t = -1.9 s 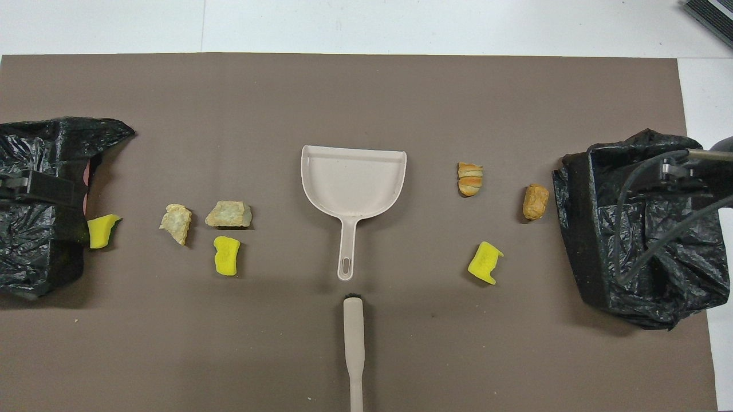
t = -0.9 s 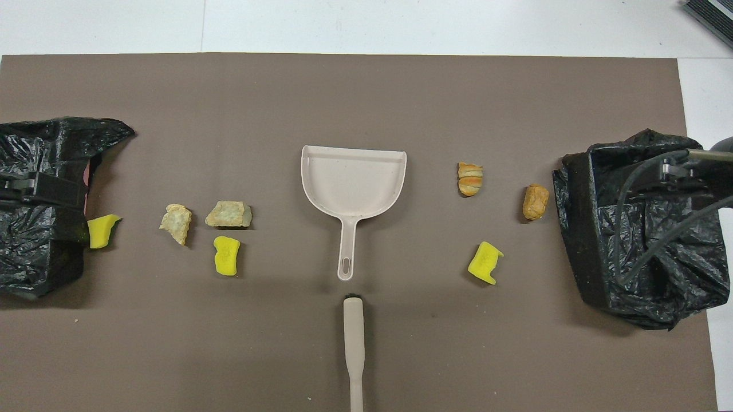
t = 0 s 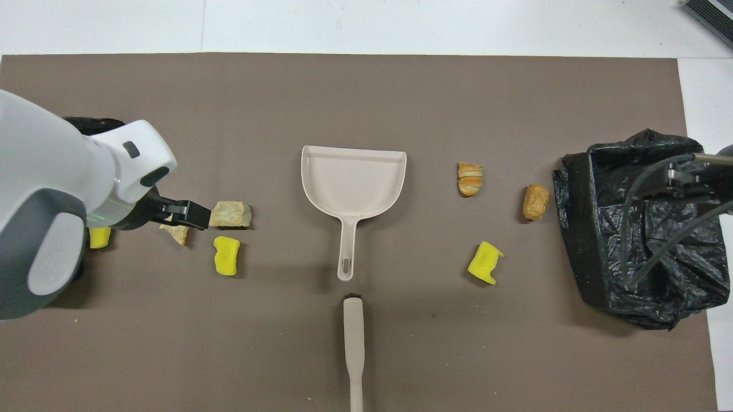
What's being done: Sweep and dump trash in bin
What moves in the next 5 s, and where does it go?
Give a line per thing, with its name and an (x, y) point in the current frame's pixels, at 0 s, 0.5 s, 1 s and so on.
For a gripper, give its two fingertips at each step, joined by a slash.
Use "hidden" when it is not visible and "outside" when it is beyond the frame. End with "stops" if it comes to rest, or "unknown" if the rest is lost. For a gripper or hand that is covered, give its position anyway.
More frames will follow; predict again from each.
beige dustpan: (353, 192) (353, 192) (353, 192) (353, 192) (353, 192) (353, 191) (359, 180) (377, 155) (383, 153) (380, 181) (374, 204)
beige hand brush: (355, 357) (355, 357) (355, 357) (355, 357) (355, 357) (355, 357) (355, 357) (356, 357) (325, 336) (246, 303) (165, 279)
robot's left gripper: (199, 221)/(144, 215) (228, 261)/(181, 253) (289, 309)/(246, 299) (355, 364)/(310, 355) (374, 393)/(330, 386) (377, 398)/(336, 394) (372, 401)/(345, 399) (368, 400)/(349, 399) (344, 363)/(331, 365) (268, 325)/(255, 331) (174, 296)/(161, 304)
robot's right gripper: (699, 208)/(630, 198) (660, 183)/(595, 174) (502, 180)/(450, 171) (404, 219)/(356, 210) (370, 243)/(327, 239) (359, 254)/(333, 252) (355, 246)/(340, 245) (410, 210)/(395, 214) (445, 198)/(435, 210) (460, 192)/(457, 207) (445, 201)/(445, 216)

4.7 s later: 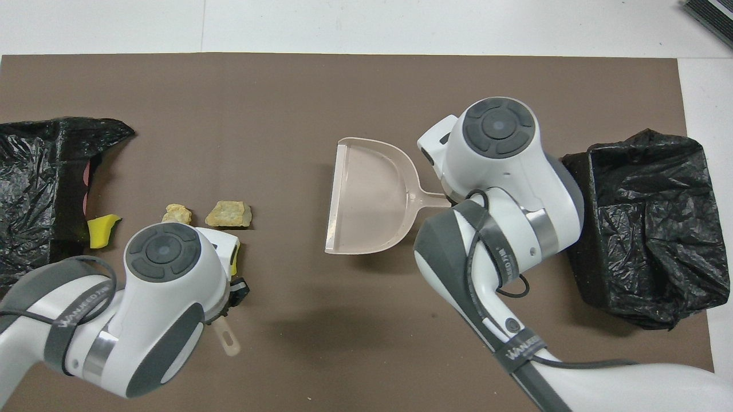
beige dustpan: (380, 197) (369, 210) (356, 216) (355, 216) (354, 218) stops
beige hand brush: (202, 288) (134, 270) (96, 257) (139, 252) (137, 245) (93, 244) (99, 251) (159, 246) (112, 237) (161, 241) (199, 245)
yellow sponge piece: (103, 230) hidden hidden hidden hidden hidden (113, 231) (179, 229) (141, 222) hidden hidden
small croissant with pale underside: (175, 223) (175, 223) (177, 223) (188, 222) (194, 221) (194, 221) (194, 221) (203, 222) stops
robot's left gripper: (222, 310)/(209, 317) (143, 291)/(130, 298) (99, 283)/(84, 286) (135, 281)/(121, 282) (159, 273)/(145, 274) (83, 269)/(67, 270) (104, 279)/(89, 280) (165, 275)/(152, 275) (117, 268)/(103, 269) (166, 269)/(154, 270) (211, 274)/(199, 276)
robot's right gripper: (459, 194)/(457, 209) (436, 204)/(436, 218) (421, 208)/(420, 222) stops

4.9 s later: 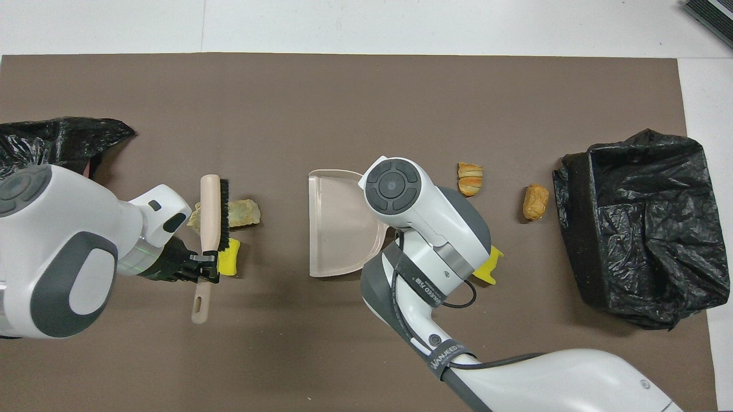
beige hand brush: (207, 245) (133, 243) (114, 247) (172, 257) (238, 267) (309, 278) (311, 259) (274, 237) (284, 241) (297, 245) (263, 226)
yellow sponge piece: hidden hidden (160, 217) (189, 221) (250, 227) (324, 234) (340, 224) (341, 224) (341, 224) (344, 226) (349, 223)
small croissant with pale underside: (203, 222) (203, 222) (203, 222) (217, 223) (268, 226) (339, 228) (364, 220) (364, 220) (364, 220) (366, 221) (370, 216)
oblong pastry with pale underside: (238, 214) (238, 214) (238, 214) (250, 212) (285, 201) (304, 193) (308, 189) (306, 192) (319, 194) (338, 196) (347, 192)
yellow sponge piece: (227, 255) (227, 255) (227, 255) (234, 259) (269, 269) hidden (326, 251) (325, 246) (324, 245) (332, 250) (339, 248)
robot's left gripper: (214, 275)/(202, 277) (137, 267)/(124, 270) (118, 276)/(106, 279) (187, 282)/(175, 285) (256, 289)/(244, 293) (322, 303)/(310, 306) (329, 281)/(317, 284) (282, 254)/(270, 258) (287, 265)/(275, 267) (310, 279)/(298, 277) (269, 252)/(257, 253)

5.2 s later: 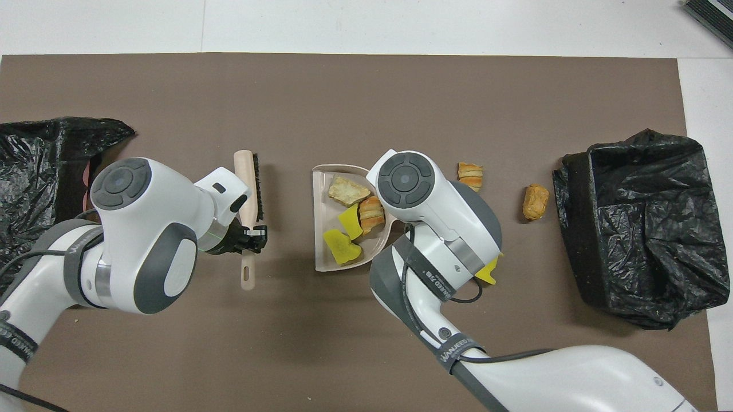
beige dustpan: (360, 217) (409, 187) (503, 184) (621, 196) (680, 221) (692, 236) (707, 240) (726, 235) (690, 199) (616, 160) (510, 129)
beige hand brush: (246, 217) (230, 214) (234, 217) (247, 234) (293, 271) (324, 312) stops
yellow sponge piece: (350, 221) (401, 191) (492, 191) (607, 202) (669, 226) (677, 240) (626, 253) stops
small croissant with pale underside: (371, 214) (421, 184) (515, 184) (631, 196) (694, 217) (704, 229) (655, 245) (647, 244) hidden hidden (647, 244)
oblong pastry with pale underside: (348, 190) (396, 158) (485, 153) (600, 162) (659, 188) (669, 206) (622, 224) (623, 193) (625, 181) hidden hidden
yellow sponge piece: (341, 246) (390, 219) (483, 222) (599, 234) (662, 258) (669, 270) (631, 280) stops
robot's left gripper: (255, 245)/(244, 247) (242, 242)/(230, 244) (245, 247)/(232, 249) (260, 263)/(248, 265) (319, 300)/(306, 303) (336, 339)/(321, 342) (325, 293)/(281, 302) (256, 235)/(208, 243) (159, 204)/(106, 210) (90, 196)/(28, 203) (84, 196)/(19, 198)
robot's right gripper: (426, 202)/(427, 215) (490, 170)/(491, 185) (594, 169)/(596, 186) (720, 184)/(722, 201) outside outside outside outside outside (720, 193)/(708, 210) (556, 192)/(540, 199)

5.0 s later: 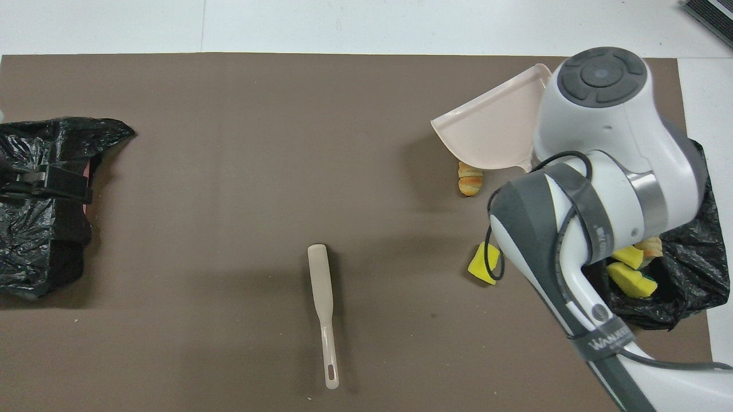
beige dustpan: (506, 128) (409, 128) (343, 139) (313, 158) (312, 160) (312, 160) (312, 160) (312, 160) (313, 161) (307, 152) (292, 134)
beige hand brush: (324, 312) (324, 312) (324, 312) (324, 312) (324, 312) (324, 312) (324, 312) (324, 312) (323, 312) (342, 315) (406, 309)
robot's left gripper: (83, 196)/(19, 198) (85, 196)/(21, 198) (91, 204)/(28, 205) (105, 213)/(43, 212) (145, 203)/(87, 198) (188, 182)/(134, 175) (275, 173)/(227, 169) (328, 193)/(285, 190) (329, 207)/(297, 207) (314, 204)/(300, 204) (264, 180)/(249, 175)
robot's right gripper: (552, 192)/(536, 199) (427, 189)/(411, 191) (344, 202)/(330, 203) (325, 215)/(312, 215) (323, 216)/(305, 218) (341, 247)/(303, 251) (335, 316)/(291, 323) (345, 364)/(310, 371) (334, 363)/(321, 365) (342, 369)/(329, 370) (401, 370)/(388, 368)

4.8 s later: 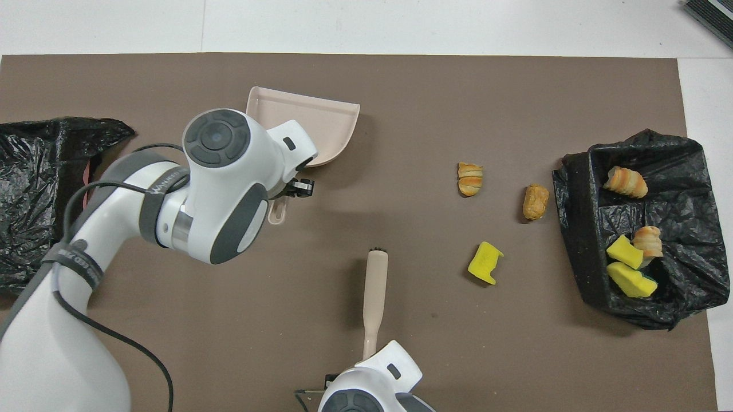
beige dustpan: (298, 137) (283, 129) (293, 164) (307, 206) (325, 228) (330, 232) (329, 230) (330, 231) (334, 236) (339, 241) (340, 243)
beige hand brush: (372, 320) (458, 292) (510, 267) (555, 243) (538, 222) (488, 207) (428, 236) (414, 265) (461, 274) (512, 280) (505, 287)
striped mini croissant: (470, 179) (470, 179) (470, 179) (470, 179) (470, 179) (438, 182) (376, 213) (344, 234) (340, 243) (344, 248) (345, 250)
brown bread roll: (535, 201) (535, 201) (535, 201) (535, 201) (514, 188) (465, 177) (396, 207) (368, 238) (364, 255) (368, 262) (369, 263)
robot's left gripper: (293, 191)/(278, 188) (239, 178)/(226, 169) (233, 180)/(228, 166) (243, 221)/(241, 206) (267, 245)/(265, 230) (267, 248)/(265, 234) (267, 251)/(264, 237) (270, 256)/(266, 242) (271, 254)/(268, 240) (278, 258)/(276, 243) (278, 258)/(276, 244)
robot's right gripper: (370, 379)/(357, 378) (452, 350)/(438, 347) (532, 307)/(518, 305) (571, 285)/(557, 283) (549, 274)/(536, 274) (500, 245)/(488, 246) (443, 278)/(431, 281) (416, 330)/(404, 335) (475, 329)/(461, 329) (511, 332)/(497, 329) (519, 345)/(506, 343)

